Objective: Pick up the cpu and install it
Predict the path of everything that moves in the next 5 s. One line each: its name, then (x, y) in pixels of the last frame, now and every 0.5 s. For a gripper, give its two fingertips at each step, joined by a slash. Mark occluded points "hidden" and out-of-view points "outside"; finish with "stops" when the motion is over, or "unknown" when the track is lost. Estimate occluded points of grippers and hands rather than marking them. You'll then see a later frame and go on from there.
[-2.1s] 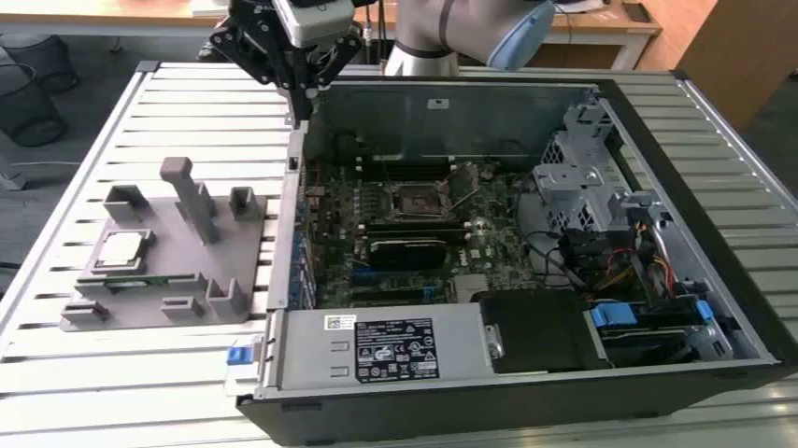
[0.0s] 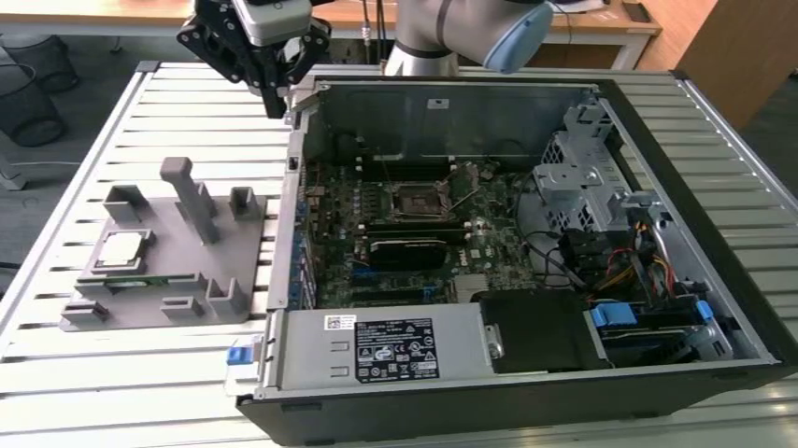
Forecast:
gripper: (281, 121)/(280, 121) (275, 121)/(274, 121) (269, 120)/(268, 120) (263, 120)/(262, 120) (256, 120)/(256, 120) (249, 119)/(248, 119) (242, 119)/(241, 119) (235, 119)/(234, 119) (228, 119)/(227, 119) (221, 119)/(221, 119) (214, 119)/(213, 118)

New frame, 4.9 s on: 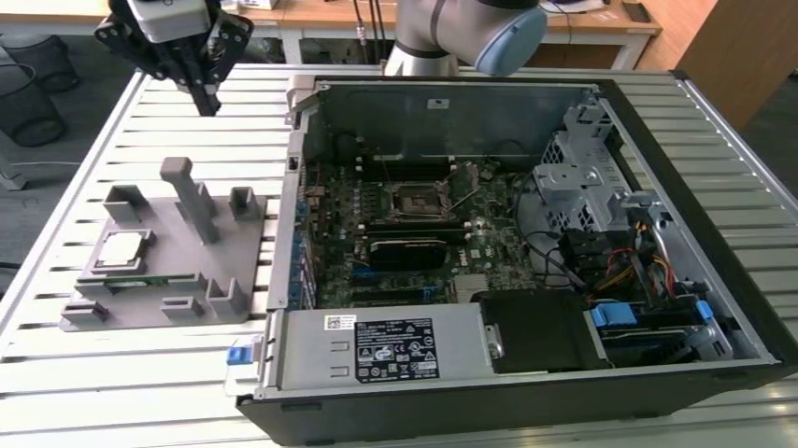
gripper: (215, 119)/(215, 119) (204, 118)/(204, 118) (186, 118)/(185, 118) (164, 119)/(163, 119) (142, 123)/(142, 123) (128, 130)/(127, 130) (110, 133)/(109, 133) (87, 134)/(87, 134) (65, 135)/(65, 135) (46, 136)/(46, 136) (40, 136)/(39, 136)

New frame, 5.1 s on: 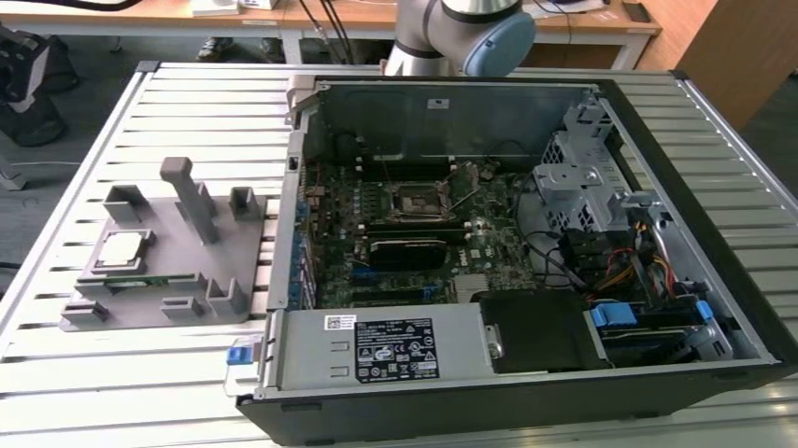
gripper: (39, 137)/(39, 137) (35, 138)/(35, 138) (32, 140)/(31, 140) (33, 143)/(32, 143) (36, 149)/(36, 149) (37, 156)/(36, 156) (48, 160)/(32, 160) (62, 166)/(30, 165) (74, 169)/(21, 170) (83, 175)/(21, 177) (88, 182)/(27, 184)

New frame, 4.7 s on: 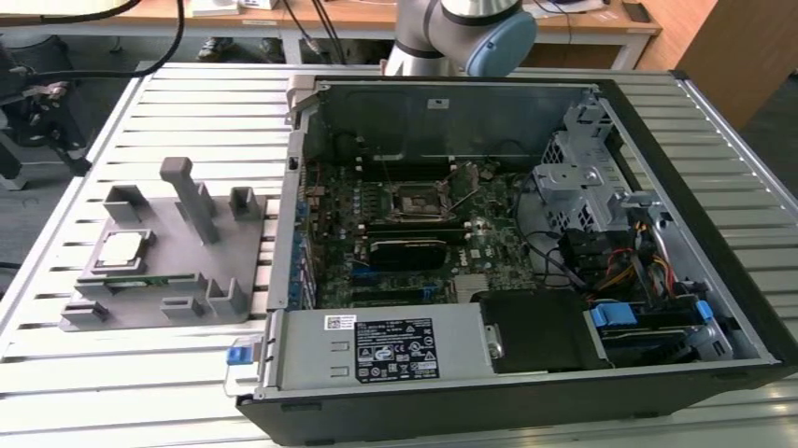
gripper: (85, 178)/(24, 180) (89, 184)/(29, 186) (92, 189)/(32, 191) (94, 193)/(34, 195) (97, 197)/(37, 199) (99, 200)/(41, 202) (102, 202)/(44, 204) (105, 205)/(48, 207) (109, 208)/(51, 210) (112, 211)/(55, 214) (116, 215)/(60, 218)

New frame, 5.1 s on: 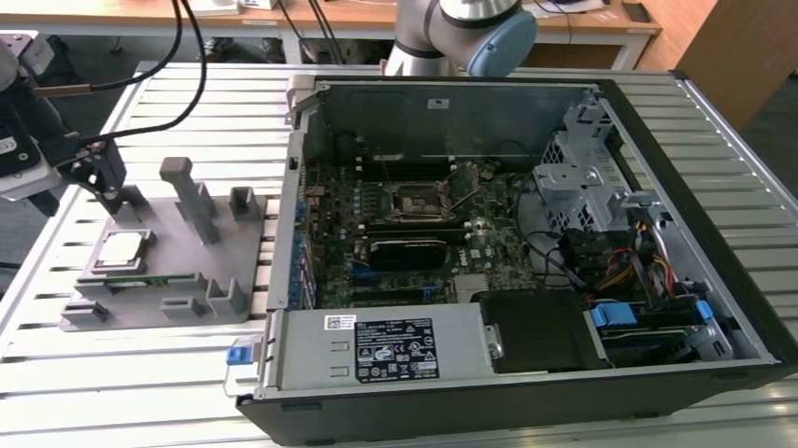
gripper: (117, 216)/(61, 219) (120, 220)/(66, 222) (123, 223)/(69, 225) (127, 226)/(73, 228) (129, 229)/(76, 231) (131, 232)/(79, 234) (133, 234)/(81, 237) (135, 237)/(83, 240) (137, 239)/(86, 242) (139, 242)/(88, 245) (140, 244)/(90, 247)

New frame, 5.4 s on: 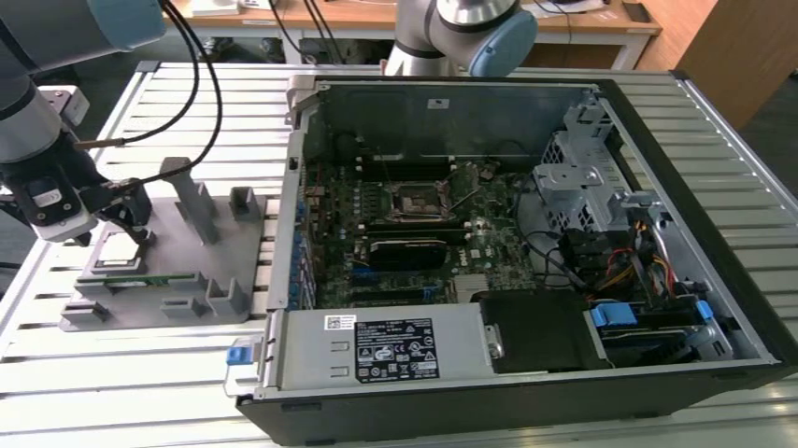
gripper: (142, 246)/(92, 249) (143, 248)/(94, 251) (145, 250)/(96, 253) (146, 252)/(98, 255) (147, 253)/(99, 256) (145, 254)/(103, 257) stops

